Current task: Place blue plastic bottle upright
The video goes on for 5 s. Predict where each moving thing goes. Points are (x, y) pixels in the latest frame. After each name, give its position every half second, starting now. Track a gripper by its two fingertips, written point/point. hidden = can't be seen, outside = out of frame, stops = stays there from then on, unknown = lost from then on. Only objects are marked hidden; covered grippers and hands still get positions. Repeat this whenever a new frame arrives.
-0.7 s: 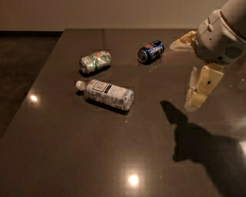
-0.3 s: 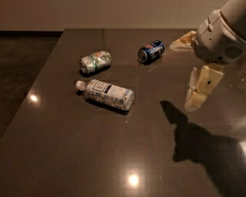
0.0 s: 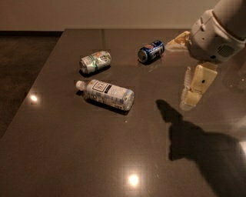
robot gripper: (184, 107)/(166, 47) (166, 105)/(149, 51) (151, 104)/(136, 55) (138, 105)/(127, 58) (126, 107)/(120, 60) (115, 109)/(112, 63) (108, 109)/(107, 66) (104, 110)/(105, 68) (101, 109)/(104, 72) (101, 106)/(104, 78) (101, 100)/(104, 86)

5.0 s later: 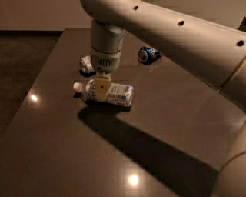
clear plastic bottle with blue label: (106, 93) (104, 88) (97, 82) (93, 76) (96, 70) (102, 72) (108, 74) (113, 76) stops
robot gripper: (101, 100)/(104, 86) (100, 95)/(100, 80) (96, 90)/(92, 72) (91, 85)/(87, 65) (92, 82)/(90, 59) (98, 83)/(98, 62) (105, 84)/(105, 64) (109, 84)/(111, 66) stops

